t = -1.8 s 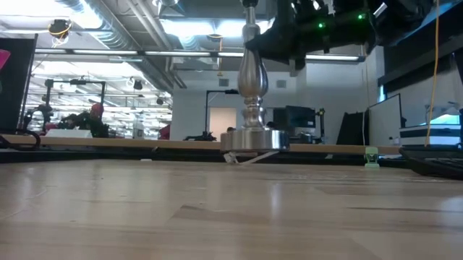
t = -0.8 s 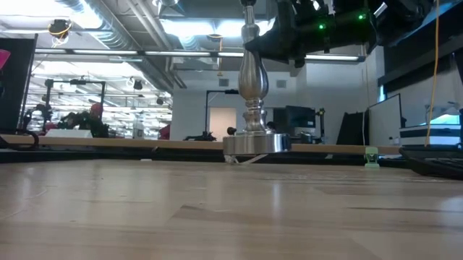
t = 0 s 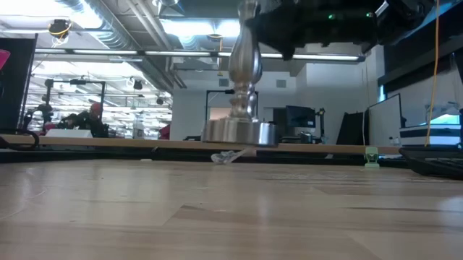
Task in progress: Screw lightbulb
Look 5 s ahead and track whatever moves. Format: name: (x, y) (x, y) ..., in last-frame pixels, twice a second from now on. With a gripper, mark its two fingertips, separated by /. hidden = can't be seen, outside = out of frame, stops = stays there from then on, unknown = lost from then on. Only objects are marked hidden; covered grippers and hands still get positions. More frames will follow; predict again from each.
silver metal lamp base: (243, 84) (295, 77) (300, 72) (281, 72) (269, 68) (259, 69) (257, 70) (255, 74) (255, 74) (260, 70) (266, 64)
robot's right gripper: (245, 19)/(245, 28) outside outside outside outside (243, 14)/(246, 19) (246, 14)/(250, 18) (243, 25)/(248, 29) (243, 25)/(248, 28) (241, 24)/(246, 27) outside

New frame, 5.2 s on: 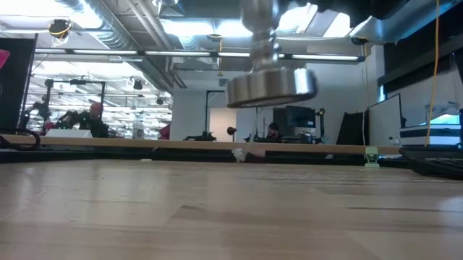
silver metal lamp base: (268, 61) (304, 81) (210, 105) (220, 105) (222, 105) (222, 105) (225, 100) (240, 81) (258, 79) (260, 82) (258, 85)
robot's right gripper: outside outside outside outside (255, 28)/(247, 39) (218, 46)/(213, 58) (214, 49)/(211, 56) (234, 24)/(235, 30) (245, 42)/(251, 45) (245, 46)/(253, 48) (240, 53)/(247, 55)

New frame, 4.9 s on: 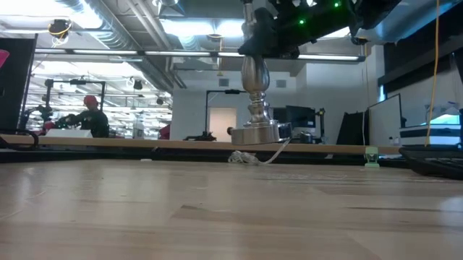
silver metal lamp base: (258, 84) (259, 86) (257, 81) (283, 65) (290, 58) (271, 61) (269, 75) (265, 83) (265, 83) (265, 83) (270, 79)
robot's right gripper: (240, 51)/(247, 54) (240, 53)/(247, 55) (237, 48)/(244, 51) outside outside outside (244, 24)/(248, 29) (241, 41)/(247, 44) (241, 40)/(247, 43) (241, 41)/(247, 44) (237, 32)/(242, 36)

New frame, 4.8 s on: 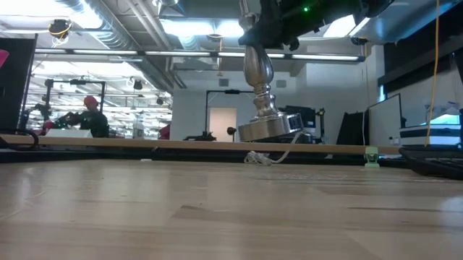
silver metal lamp base: (264, 84) (279, 72) (297, 65) (271, 66) (258, 65) (274, 75) (275, 75) (276, 75) (277, 74) (279, 73) (281, 72)
robot's right gripper: (240, 40)/(246, 43) outside/(233, 0) outside outside outside/(239, 1) (248, 28)/(253, 30) (250, 30)/(254, 32) (249, 30)/(254, 31) (247, 28)/(252, 30) outside outside

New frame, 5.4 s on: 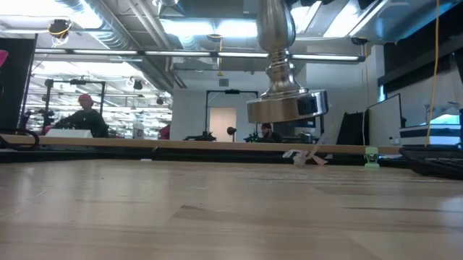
silver metal lamp base: (283, 71) (281, 70) (273, 70) (248, 83) (226, 101) stops
robot's left gripper: outside outside outside outside (218, 14)/outside (219, 14)/outside (218, 14)/outside (216, 42)/(221, 25) (240, 60)/(247, 47) (240, 61)/(246, 45) (240, 61)/(244, 52)
robot's right gripper: outside outside outside (224, 10)/(223, 18) (205, 44)/(206, 50) (206, 55)/(208, 64) (215, 34)/(218, 48) (263, 7)/(259, 25) outside/(270, 13) outside/(270, 12) outside/(267, 7)

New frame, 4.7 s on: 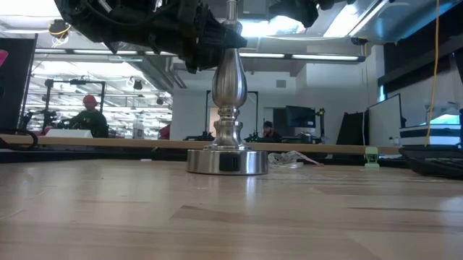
silver metal lamp base: (229, 103) (229, 103) (224, 96) (229, 89) (230, 85) (215, 77) (208, 72) (212, 73) (206, 75) (206, 76) (208, 69)
robot's left gripper: (240, 60)/(246, 46) (240, 60)/(243, 55) (234, 51)/(240, 47) (236, 40)/(242, 35) (236, 39)/(242, 35) outside outside outside (224, 14)/(229, 7) (222, 16)/(228, 10) outside
robot's right gripper: outside/(269, 11) outside outside outside outside outside outside outside outside outside outside

